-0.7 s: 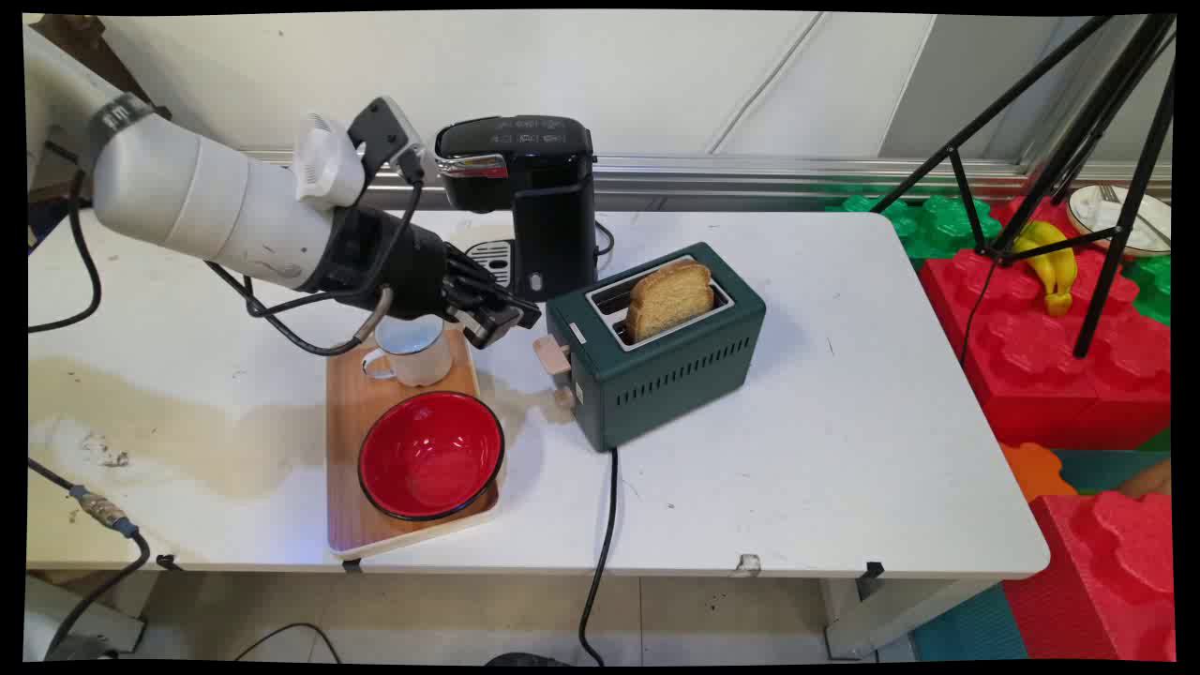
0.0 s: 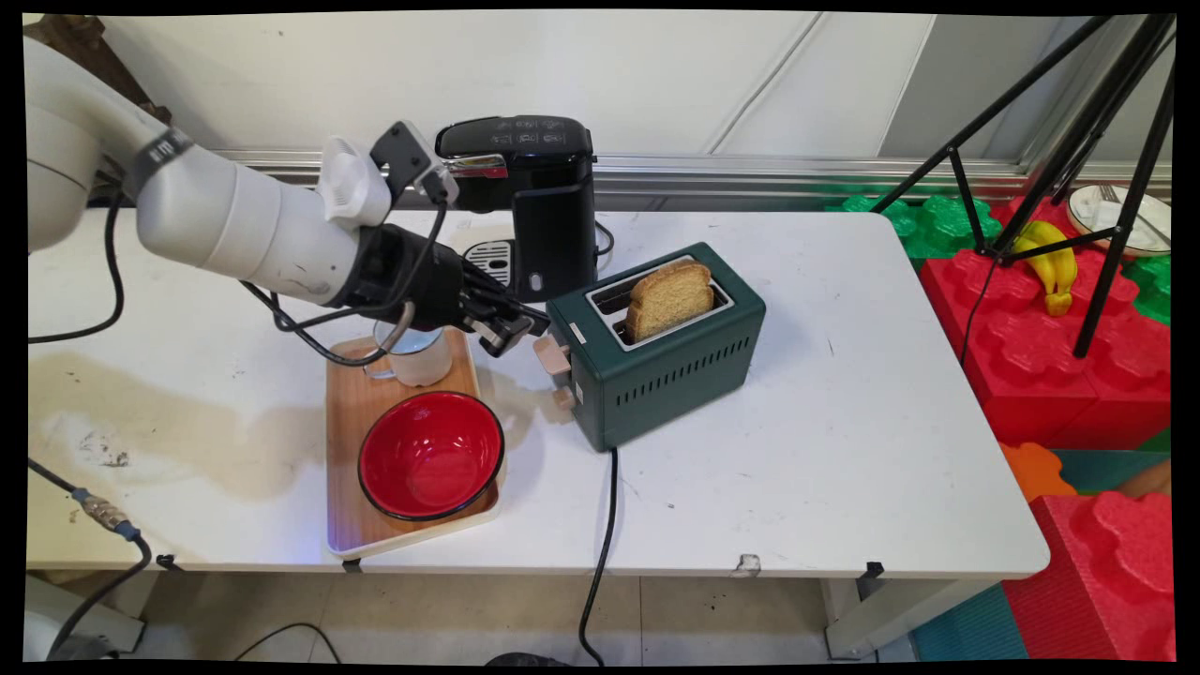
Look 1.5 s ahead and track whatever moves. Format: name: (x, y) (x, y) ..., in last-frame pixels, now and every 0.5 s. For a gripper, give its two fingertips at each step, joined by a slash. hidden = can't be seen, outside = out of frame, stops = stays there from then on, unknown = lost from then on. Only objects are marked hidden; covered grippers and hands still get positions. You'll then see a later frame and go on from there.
beige toaster lever: (551, 354) (552, 356) (554, 367) (557, 381)
black robot gripper: (547, 321)/(540, 332) (557, 337)/(551, 348) (564, 353)/(557, 364) (564, 369)/(559, 381)

